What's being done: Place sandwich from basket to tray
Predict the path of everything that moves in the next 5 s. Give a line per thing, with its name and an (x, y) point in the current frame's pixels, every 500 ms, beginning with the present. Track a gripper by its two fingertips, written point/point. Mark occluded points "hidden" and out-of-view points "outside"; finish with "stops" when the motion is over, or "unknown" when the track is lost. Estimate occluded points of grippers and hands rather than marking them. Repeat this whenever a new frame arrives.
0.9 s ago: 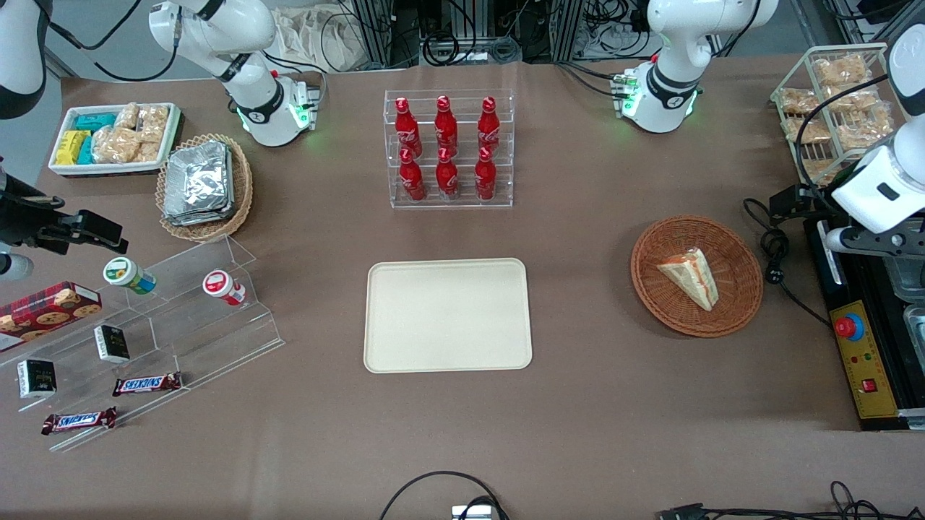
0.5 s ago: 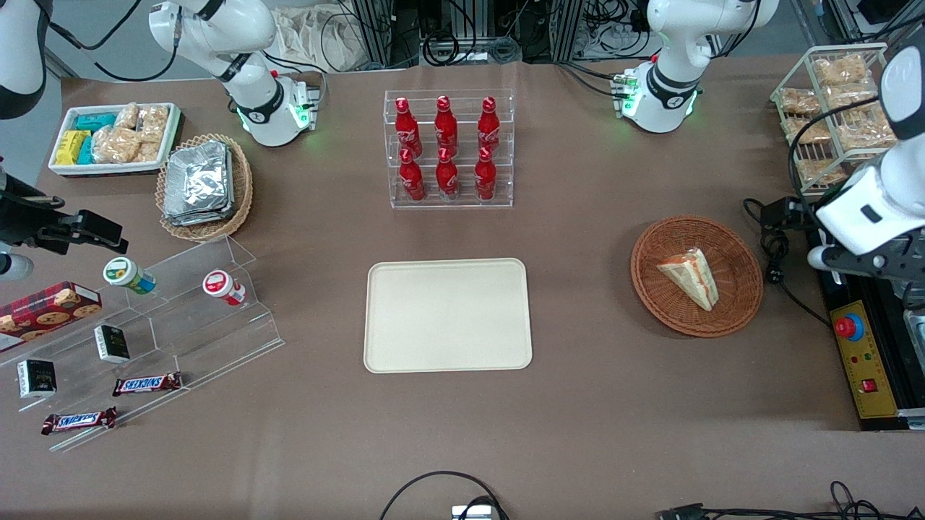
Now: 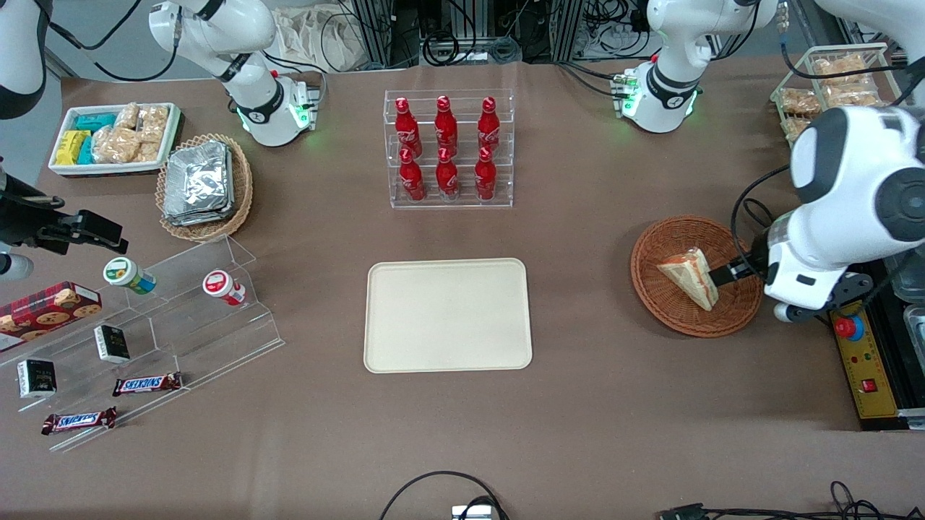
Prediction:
wrapped triangular sandwich: (692, 276) (692, 276) (692, 276) (692, 276) (697, 279) (682, 284) (576, 292) (550, 298) (524, 303) (504, 308) (504, 308)
gripper: (717, 277)/(761, 255) (688, 277)/(715, 248) (685, 271)/(709, 242) (681, 278)/(703, 250) (690, 275)/(699, 264) (688, 271)/(695, 265) (541, 263)/(550, 262) (502, 286)/(509, 286) (492, 296)/(509, 295) (489, 293)/(528, 290) (548, 265)/(592, 257)

